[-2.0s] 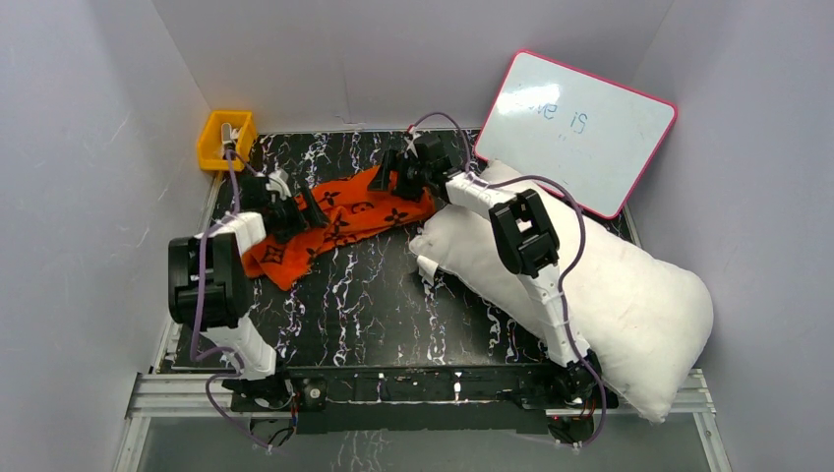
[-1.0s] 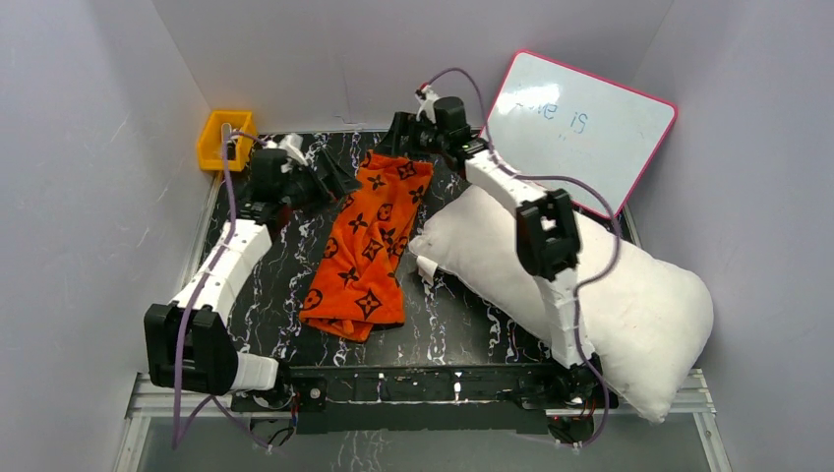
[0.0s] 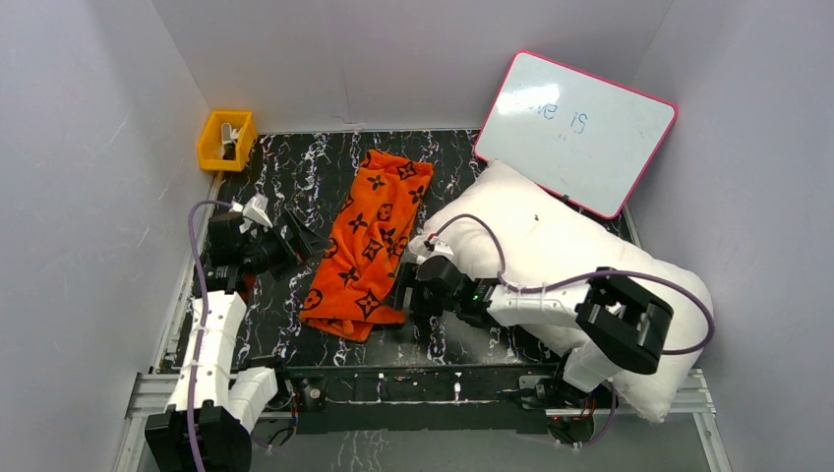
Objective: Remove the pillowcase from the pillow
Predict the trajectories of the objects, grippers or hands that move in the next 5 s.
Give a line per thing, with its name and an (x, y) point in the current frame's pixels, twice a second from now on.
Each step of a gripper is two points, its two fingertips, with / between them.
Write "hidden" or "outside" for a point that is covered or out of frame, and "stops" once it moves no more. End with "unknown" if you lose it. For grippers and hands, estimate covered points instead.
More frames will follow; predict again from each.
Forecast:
robot's left gripper: (309, 260)/(332, 244) (310, 273)/(333, 257) (314, 272)/(337, 260) (328, 257)/(347, 260) (306, 237)/(333, 244) (301, 233)/(333, 242) (325, 240)/(348, 266) (326, 226)/(351, 252) (335, 228)/(357, 251) (349, 238)/(349, 238) (316, 237)/(316, 237)
robot's right gripper: (384, 300)/(410, 305) (386, 314)/(402, 318) (383, 314)/(383, 314) (327, 254)/(327, 254) (314, 242)/(314, 242) (347, 244)/(347, 244) (352, 221)/(352, 221) (344, 229)/(344, 229) (339, 226)/(339, 226) (336, 229)/(340, 229) (378, 237)/(400, 235)

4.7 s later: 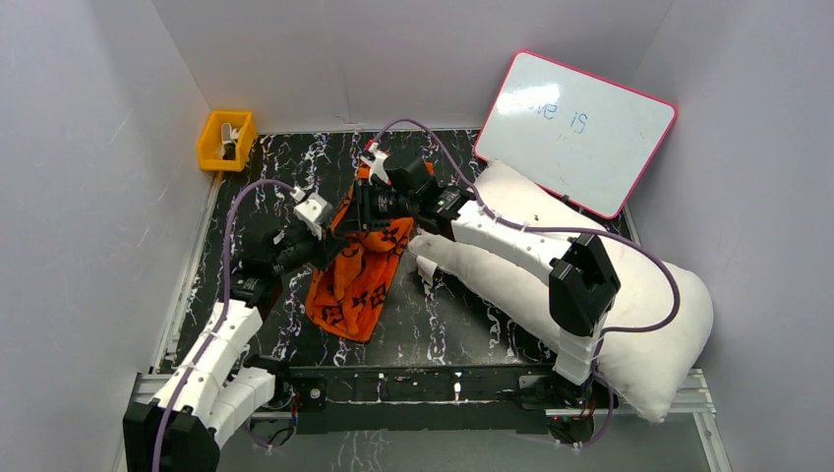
orange patterned pillowcase: (365, 244) (361, 245) (358, 245) (358, 245) (358, 245) (362, 247) (364, 249) (365, 249) (355, 257) stops
robot's left gripper: (349, 239)/(349, 239) (315, 237)/(315, 237) (303, 244)/(303, 244) (307, 246)/(308, 246) (310, 246)/(310, 246) (313, 240)/(313, 240) stops
robot's right gripper: (335, 229)/(342, 229) (376, 246)/(398, 243) (351, 322)/(373, 319) (337, 323)/(358, 322) (356, 327)/(356, 327) (351, 323)/(376, 316) (330, 298)/(351, 289) (332, 291)/(336, 289) (319, 286)/(319, 286) (289, 280)/(291, 279) (316, 312)/(336, 298)

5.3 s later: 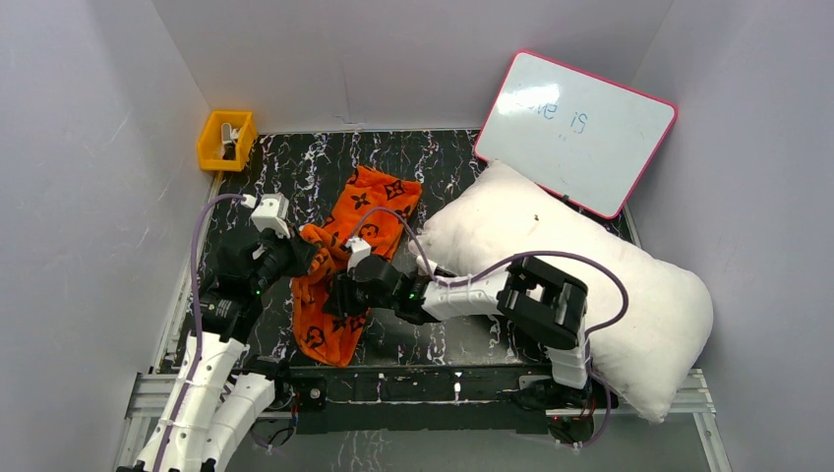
orange patterned pillowcase: (349, 258) (348, 260) (349, 261) (349, 262) (358, 256) (384, 231) (394, 219) (393, 220) (392, 220) (392, 220) (383, 218)
robot's left gripper: (318, 245)/(319, 245) (317, 247)/(317, 247) (326, 257)/(326, 257) (336, 262)/(336, 262) (343, 272)/(346, 275) (355, 276)/(365, 310) (334, 259)/(364, 254) (335, 302)/(352, 276) (343, 307)/(349, 276) (356, 291)/(360, 263) (341, 269)/(341, 269)
robot's right gripper: (323, 309)/(332, 305) (291, 314)/(310, 306) (385, 270)/(410, 263) (348, 183)/(372, 184) (362, 185)/(383, 191) (410, 147)/(430, 159) (405, 153)/(430, 156) (447, 125)/(471, 128) (439, 146)/(461, 150) (438, 136)/(460, 140) (439, 134)/(461, 138)

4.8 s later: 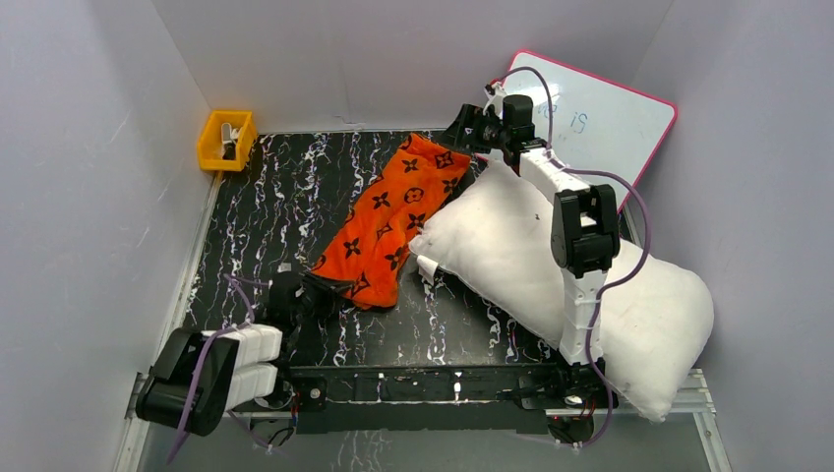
orange patterned pillowcase: (392, 220) (368, 215) (317, 219) (337, 198) (351, 198) stops
robot's left gripper: (354, 288)/(355, 284) (305, 243)/(305, 243) (255, 207)/(255, 207) (331, 153)/(331, 153) (374, 191)/(378, 194) (321, 162)/(356, 176) (287, 189)/(318, 184) (282, 191)/(310, 183) (286, 202)/(313, 192) stops
robot's right gripper: (438, 137)/(459, 141) (441, 137)/(462, 141) (438, 159)/(459, 163) (436, 165)/(458, 168) (437, 171)/(459, 174) (425, 180)/(449, 182) (365, 187)/(389, 188) (364, 183)/(388, 189) (356, 192)/(367, 195) (352, 183)/(352, 183) (364, 202)/(367, 205)

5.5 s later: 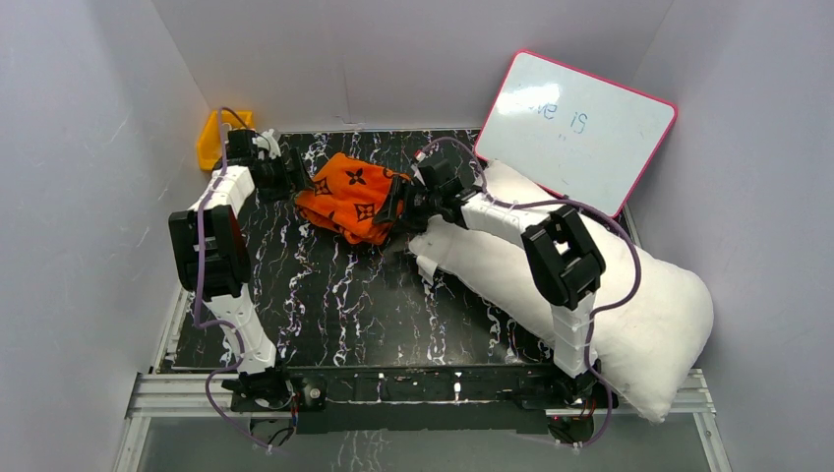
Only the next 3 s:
robot's left gripper: (291, 196)/(316, 188) (314, 163)/(334, 158) (330, 204)/(346, 192) (310, 154)/(331, 146) (306, 207)/(332, 206) (298, 204)/(328, 201) (288, 197)/(320, 191)
robot's right gripper: (374, 219)/(394, 227) (360, 142)/(377, 146) (360, 199)/(372, 208) (372, 155)/(389, 159) (454, 214)/(485, 210) (504, 205)/(537, 211) (512, 200)/(549, 206)

